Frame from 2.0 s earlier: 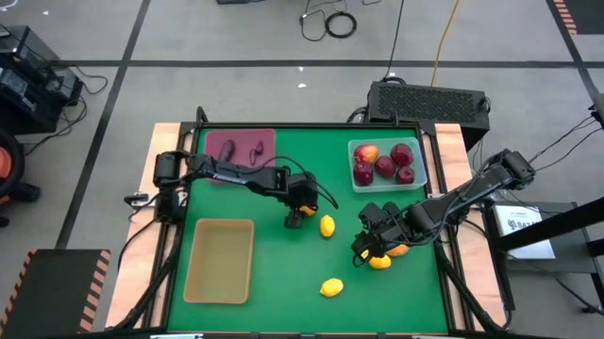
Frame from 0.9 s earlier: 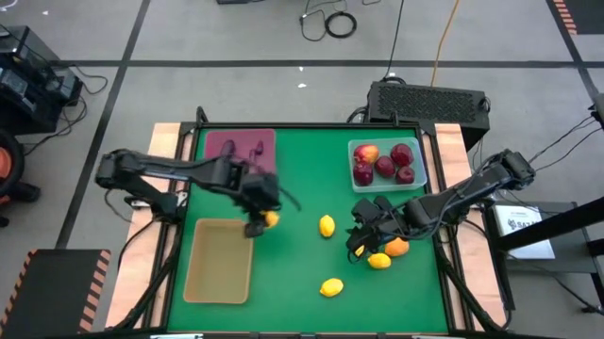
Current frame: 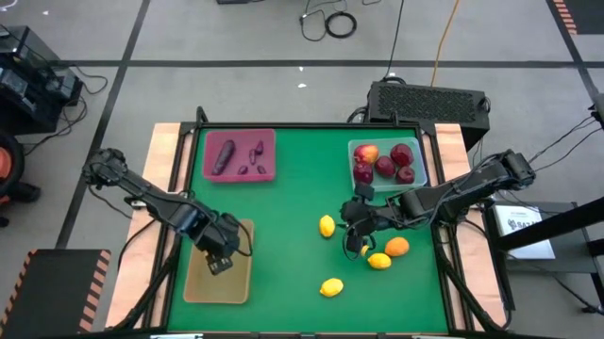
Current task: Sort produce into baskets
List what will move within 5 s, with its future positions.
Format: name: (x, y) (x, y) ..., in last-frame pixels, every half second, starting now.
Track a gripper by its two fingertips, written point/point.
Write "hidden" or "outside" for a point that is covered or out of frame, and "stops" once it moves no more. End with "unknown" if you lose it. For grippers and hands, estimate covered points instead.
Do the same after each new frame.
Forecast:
yellow lemon: (379, 261) hidden hidden hidden (379, 261) (379, 261) (379, 261) (379, 258) (378, 257) (378, 258) (370, 252)
robot's left gripper: (217, 246)/(222, 257) (219, 238)/(222, 257) (253, 238)/(254, 259) (310, 251)/(311, 272) (376, 253)/(376, 276) (383, 253)/(384, 273) (382, 250)/(383, 269) (381, 247)/(383, 266) (378, 250)/(380, 268) (378, 252)/(380, 270) (371, 249)/(373, 262)
robot's right gripper: (337, 224)/(340, 211) (335, 244)/(340, 235) (344, 269)/(350, 262) (366, 297)/(367, 286) (388, 292)/(387, 279) (383, 280)/(384, 268) (383, 279)/(384, 267) (383, 276)/(385, 265) stops

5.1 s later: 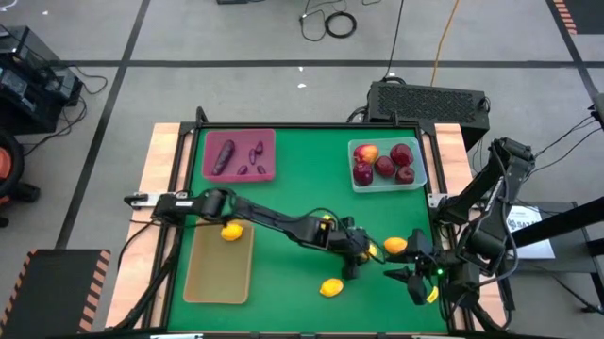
yellow lemon: (368, 250) hidden hidden hidden (209, 266) stops
robot's left gripper: (364, 247)/(366, 260) (282, 225)/(282, 240) (225, 236)/(227, 250) (217, 250)/(221, 267) (236, 253)/(241, 274) (315, 219)/(329, 229) (319, 218)/(335, 225) (323, 220)/(339, 226) (320, 226)/(333, 232) (291, 219)/(301, 230) (226, 233)/(236, 245)
robot's right gripper: (384, 272)/(386, 260) (376, 253)/(379, 241) (364, 231)/(369, 220) (361, 226)/(367, 216) (358, 238)/(363, 227) (358, 266)/(363, 256) (368, 275)/(373, 265) (369, 273)/(374, 262) (369, 272)/(374, 262) (366, 267)/(371, 256) (354, 253)/(359, 243)

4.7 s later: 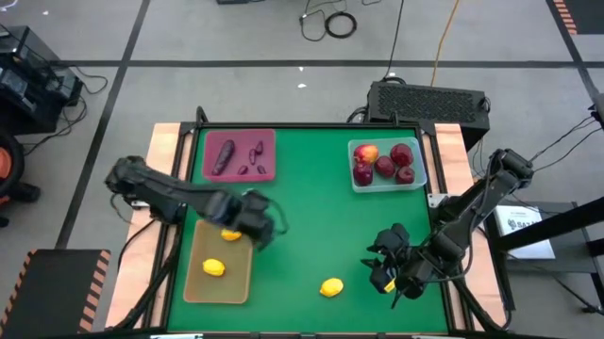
yellow lemon: (331, 287) (331, 287) (331, 287) (331, 287) (331, 287) (331, 287) (332, 287) (317, 275) hidden hidden hidden
robot's left gripper: (253, 217)/(263, 229) (229, 245)/(238, 257) (226, 244)/(238, 261) (282, 259)/(288, 280) (332, 272)/(332, 296) (335, 275)/(342, 296) (330, 278)/(337, 297) (323, 274)/(327, 287) (242, 239)/(245, 254) (203, 241)/(212, 253) (203, 238)/(214, 255)
robot's right gripper: (362, 260)/(367, 250) (349, 254)/(354, 243) (349, 259)/(353, 248) (350, 263)/(354, 252) (357, 274)/(360, 262) (369, 278)/(371, 266) (365, 271)/(367, 259) (362, 268)/(365, 256) (354, 262)/(357, 250) (366, 246)/(371, 235) (391, 246)/(397, 232)

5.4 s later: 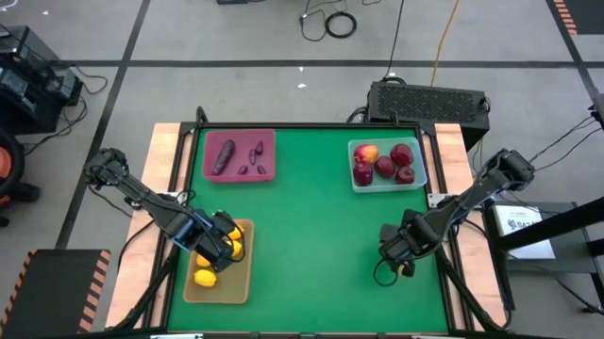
orange mango: hidden hidden (361, 252) (281, 249) (226, 260) (230, 274) (233, 288) stops
robot's left gripper: (214, 235)/(225, 252) (223, 237)/(235, 253) (234, 219)/(244, 236) (233, 183)/(240, 203) (223, 177)/(229, 195) (221, 177)/(225, 194) (240, 198)/(240, 214) (232, 197)/(231, 213) (241, 195)/(242, 205) (242, 172)/(244, 179) (241, 169)/(243, 176)
robot's right gripper: (400, 256)/(405, 235) (394, 257)/(399, 239) (369, 268)/(372, 257) (267, 260)/(269, 246) (220, 266)/(223, 249) (233, 256)/(239, 235) (300, 227)/(304, 203) (341, 202)/(349, 179) (336, 204)/(341, 190) (359, 181)/(359, 179) (367, 188)/(367, 188)

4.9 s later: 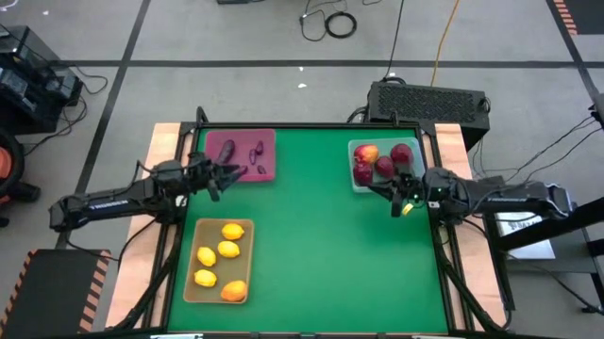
robot's left gripper: (241, 168)/(243, 175) (244, 183)/(244, 190) (246, 197)/(246, 206) stops
robot's right gripper: (367, 185)/(367, 185) (369, 199)/(369, 199) stops

